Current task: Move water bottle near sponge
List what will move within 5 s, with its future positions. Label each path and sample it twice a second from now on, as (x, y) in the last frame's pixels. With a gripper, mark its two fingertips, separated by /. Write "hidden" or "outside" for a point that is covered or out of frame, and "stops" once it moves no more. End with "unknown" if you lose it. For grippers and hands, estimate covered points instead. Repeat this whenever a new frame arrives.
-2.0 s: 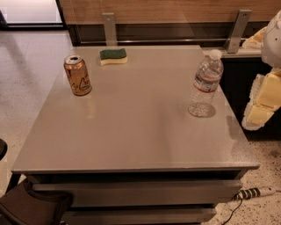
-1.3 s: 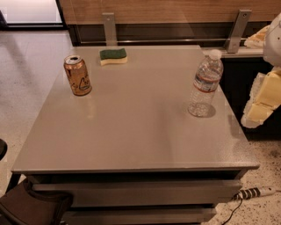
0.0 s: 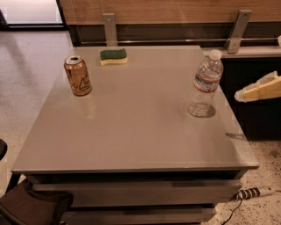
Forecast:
clear plastic water bottle: (205, 85) (205, 85) (205, 85) (205, 85) (205, 85) (205, 82) (204, 80) (205, 71) (206, 63) (209, 36) (200, 11)
robot gripper with yellow fingers: (236, 96)/(279, 40) (231, 87)/(271, 36) (221, 86)/(256, 40) (207, 89)/(236, 48) (195, 91)/(219, 54) (193, 80)/(208, 61) (192, 75)/(204, 63) (194, 66)/(206, 54) (196, 58)/(208, 46) (199, 28)/(210, 19) (189, 4)/(200, 0)

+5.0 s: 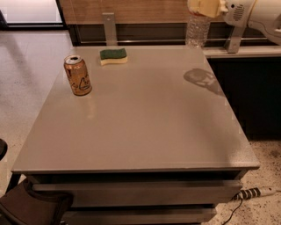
clear plastic water bottle: (200, 11) (176, 8) (156, 13) (148, 20) (139, 27) (133, 33) (130, 38) (130, 41) stops
green and yellow sponge: (114, 57) (114, 57) (114, 57) (114, 57) (114, 57) (114, 55) (113, 51) (103, 59) stops
robot gripper with yellow fingers: (189, 4)/(200, 0) (165, 1)/(175, 0) (146, 4)/(155, 0) (138, 11)/(147, 6) (129, 18)/(139, 13) (122, 25)/(132, 18) (119, 30)/(128, 23) (118, 34)/(128, 27) (118, 34)/(127, 27) (118, 34)/(127, 27) (115, 36)/(131, 27)

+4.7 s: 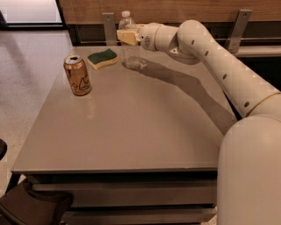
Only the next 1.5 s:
robot gripper with yellow fingers: (118, 34)/(127, 27) (114, 37)/(132, 26) (111, 40)/(137, 25) (109, 42)/(140, 25)

